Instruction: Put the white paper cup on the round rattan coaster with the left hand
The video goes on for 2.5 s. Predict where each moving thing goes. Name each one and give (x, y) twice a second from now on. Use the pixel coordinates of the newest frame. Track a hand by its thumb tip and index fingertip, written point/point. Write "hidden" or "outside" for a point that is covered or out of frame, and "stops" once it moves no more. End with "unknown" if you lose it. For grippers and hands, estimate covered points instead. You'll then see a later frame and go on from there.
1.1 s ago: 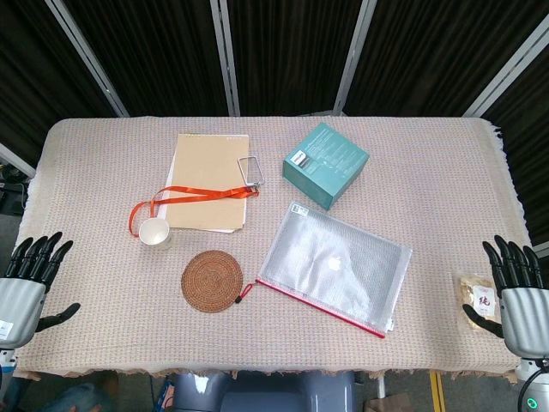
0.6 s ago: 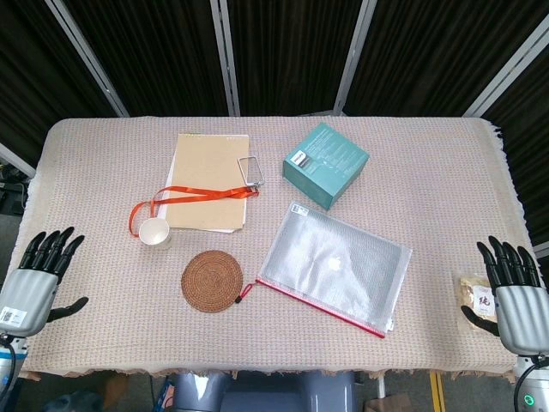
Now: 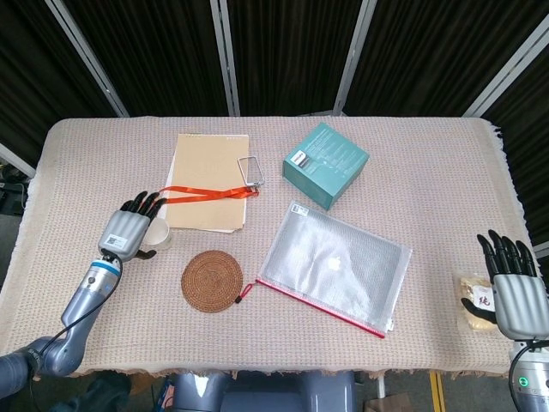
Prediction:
white paper cup: (155, 233) (155, 233) (163, 235) (198, 270) (209, 275) (209, 275)
left hand: (155, 252)/(166, 199) (159, 248)/(166, 214) (165, 250)/(169, 218) (196, 285)/(208, 254) (204, 292)/(222, 254) (170, 283)/(184, 227)
right hand: (462, 299)/(479, 235) (472, 294)/(491, 231) (471, 294)/(491, 230) (473, 294)/(493, 231) (479, 294)/(503, 230) (474, 298)/(496, 234)

